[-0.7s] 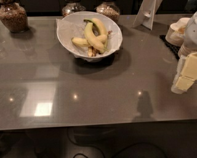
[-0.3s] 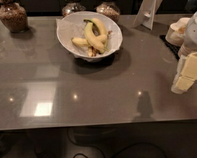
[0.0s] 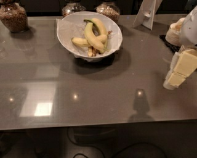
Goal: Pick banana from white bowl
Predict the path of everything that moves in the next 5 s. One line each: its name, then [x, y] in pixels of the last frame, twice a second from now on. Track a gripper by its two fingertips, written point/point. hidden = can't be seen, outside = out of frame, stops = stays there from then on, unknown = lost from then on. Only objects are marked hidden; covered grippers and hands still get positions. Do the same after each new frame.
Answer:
robot gripper with cream fingers: [173, 86]/[167, 87] [142, 70]/[137, 71] [125, 62]/[121, 63] [116, 58]/[112, 57] [110, 56]/[106, 54] [96, 55]/[94, 52] [87, 51]/[88, 47] [83, 46]/[88, 41] [83, 44]/[91, 39] [84, 44]/[91, 38] [85, 43]/[91, 38]

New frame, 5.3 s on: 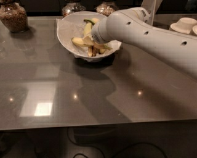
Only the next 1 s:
robot gripper with cream fingers: [85, 42]/[91, 37] [85, 40]/[91, 36] [84, 38]/[90, 33]

